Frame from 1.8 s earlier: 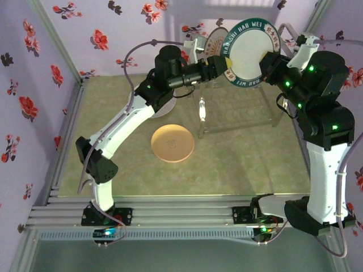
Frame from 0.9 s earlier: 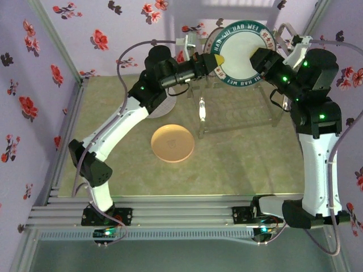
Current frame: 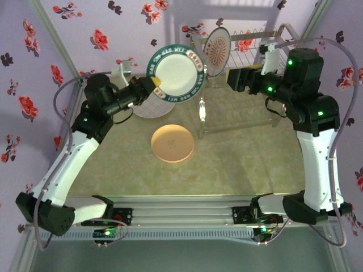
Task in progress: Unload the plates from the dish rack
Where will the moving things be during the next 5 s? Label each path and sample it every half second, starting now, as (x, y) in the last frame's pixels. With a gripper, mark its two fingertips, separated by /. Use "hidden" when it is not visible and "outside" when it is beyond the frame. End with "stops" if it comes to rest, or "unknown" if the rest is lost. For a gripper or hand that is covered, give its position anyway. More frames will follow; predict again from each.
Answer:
white plate with green rim: (176, 74) (167, 120) (167, 142) (170, 145) (172, 142) stops
robot's left gripper: (159, 81)/(159, 81) (153, 124)/(153, 124) (154, 145)/(154, 145) (159, 146)/(159, 146) (160, 144)/(161, 144) (160, 143)/(164, 140) (158, 147)/(164, 144) (154, 147)/(162, 145) (151, 142)/(161, 139) (146, 96)/(158, 91) (139, 61)/(148, 57)
robot's right gripper: (229, 72)/(245, 69) (215, 94)/(231, 83) (213, 102)/(228, 90) (211, 103)/(226, 91) (211, 104)/(226, 91) (210, 104)/(225, 91) (208, 103)/(223, 91) (210, 100)/(226, 89) (237, 63)/(261, 58) (229, 45)/(249, 46) (225, 42)/(241, 44)

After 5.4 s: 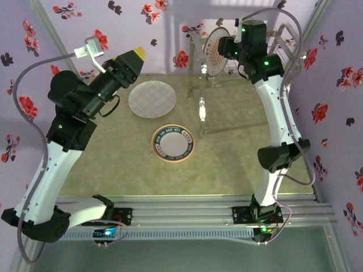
white plate with orange sunburst: (217, 52) (218, 49) (219, 47) (220, 44) (244, 32) (260, 35) (247, 39) (236, 42) (233, 46) (189, 57) (168, 119)
robot's left gripper: (134, 52)/(142, 49) (134, 51)/(142, 48) (137, 54)/(145, 51) (140, 56)/(147, 53) (167, 56)/(175, 51) (205, 58)/(213, 54) (216, 63)/(223, 58) (218, 60)/(220, 59) (214, 58)/(214, 58) (173, 70)/(173, 70) (156, 127)/(156, 126)
robot's right gripper: (223, 43)/(234, 44) (225, 41)/(229, 42) (226, 39)/(228, 39) (227, 32)/(229, 32) (257, 21)/(260, 21) (285, 27)/(288, 27) (268, 32)/(269, 32) (256, 37)/(257, 38) (251, 34)/(260, 39) (246, 49)/(261, 51) (221, 100)/(237, 93)

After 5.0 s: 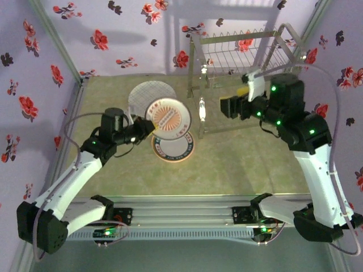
white plate with orange sunburst: (168, 119) (168, 139) (171, 140) (173, 141) stops
robot's left gripper: (156, 126)/(156, 126) (157, 145)/(157, 144) (161, 148)/(161, 148) (164, 146)/(164, 146) (162, 148)/(168, 143) (159, 148)/(168, 142) (156, 149)/(168, 142) (142, 138)/(158, 128) (89, 135)/(108, 123) (92, 137)/(112, 133) (97, 136)/(116, 132)
robot's right gripper: (221, 99)/(237, 92) (213, 119)/(228, 109) (212, 120)/(228, 109) (212, 119)/(227, 108) (210, 117)/(226, 107) (214, 114)/(231, 104) (220, 109)/(240, 101) (256, 96)/(284, 98) (270, 134)/(292, 144) (253, 132)/(273, 137) (248, 128)/(267, 133)

